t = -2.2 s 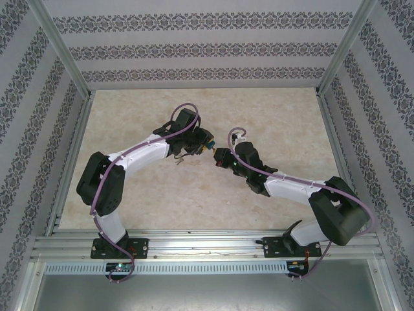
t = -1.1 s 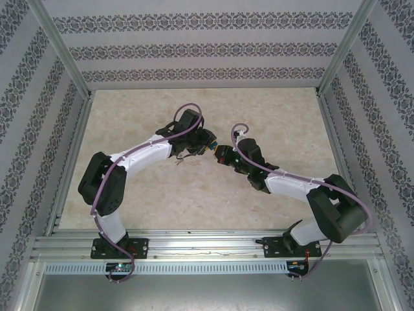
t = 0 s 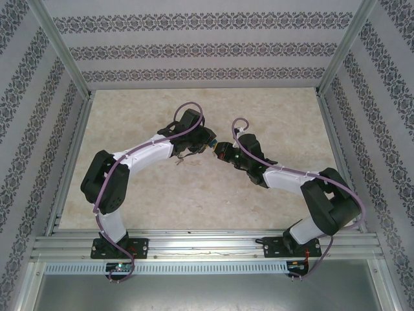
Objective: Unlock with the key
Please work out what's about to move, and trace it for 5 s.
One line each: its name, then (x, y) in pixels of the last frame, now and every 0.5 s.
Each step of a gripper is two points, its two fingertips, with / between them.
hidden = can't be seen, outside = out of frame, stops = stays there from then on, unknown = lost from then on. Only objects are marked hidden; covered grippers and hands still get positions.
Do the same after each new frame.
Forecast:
blue padlock: (211, 142) (212, 144) (207, 146) (204, 148) (202, 150) (201, 150) (201, 149) (203, 142) (206, 132) (206, 132) (202, 144)
silver keys on a ring: (215, 150) (217, 155) (210, 155) (207, 158) (204, 160) (204, 160) (202, 160) (205, 154) (207, 145) (208, 148) (204, 155)
robot's left gripper: (210, 144)/(214, 139) (210, 146)/(215, 142) (204, 148)/(209, 144) (199, 151)/(204, 147) (199, 152)/(204, 148) (199, 151)/(204, 147) (199, 151)/(203, 147) (203, 143)/(206, 139) (206, 135)/(209, 131) (206, 137)/(209, 133) (198, 147)/(202, 143)
robot's right gripper: (214, 147)/(215, 147) (218, 149)/(220, 150) (224, 154)/(229, 155) (212, 162)/(215, 164) (206, 157)/(209, 159) (204, 156)/(205, 158) (203, 155)/(203, 156) (206, 149)/(206, 149) (208, 142)/(208, 142) (208, 143)/(208, 145) (217, 153)/(219, 155)

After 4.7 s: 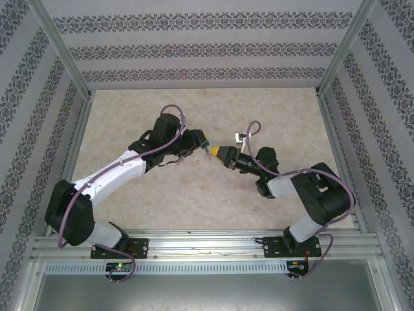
blue padlock: (204, 141) (201, 146) (202, 145) (203, 144) (205, 144) (207, 147) (208, 151) (211, 148) (214, 146) (216, 145) (218, 147)
silver keys on a ring: (208, 153) (202, 157) (204, 155) (206, 154) (209, 154) (213, 158) (216, 163) (220, 160) (224, 158) stops
robot's left gripper: (202, 143)/(206, 139) (198, 148)/(202, 144) (199, 146)/(203, 142) (201, 147)/(205, 144) (203, 147)/(208, 142) (189, 140)/(196, 133) (202, 130)/(207, 124) (209, 136)/(213, 132) (208, 137)/(210, 135) (205, 139)/(209, 136) (190, 140)/(196, 136)
robot's right gripper: (212, 150)/(212, 151) (216, 153)/(219, 155) (206, 153)/(211, 153) (202, 149)/(208, 150) (204, 148)/(204, 148) (209, 152)/(210, 152) (208, 158)/(208, 158) (215, 151)/(215, 151) (217, 150)/(217, 150) (219, 149)/(219, 149) (222, 149)/(222, 149)

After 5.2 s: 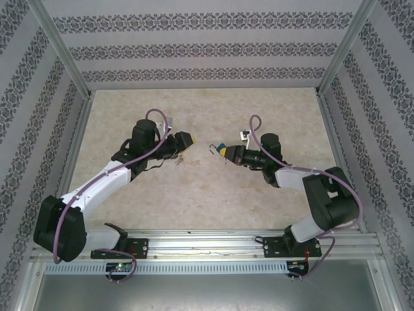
silver keys on a ring: (226, 158) (219, 155) (218, 156) (217, 157) (217, 158) stops
robot's left gripper: (189, 145)/(195, 141) (190, 144)/(195, 139) (192, 145)/(197, 139) (193, 145)/(197, 139) (193, 145)/(197, 139) (187, 149)/(193, 143) (146, 156)/(167, 146) (111, 155)/(136, 150) (111, 149)/(134, 145) (111, 149)/(133, 145) (117, 147)/(140, 145)
robot's right gripper: (221, 152)/(221, 152) (215, 149)/(215, 149) (214, 148)/(214, 149) (214, 148)/(216, 151) (220, 153)/(225, 158) (239, 157)/(246, 162) (250, 151)/(270, 159) (271, 128)/(295, 131) (281, 128)/(304, 132) (276, 134)/(299, 137) (270, 143)/(292, 145)

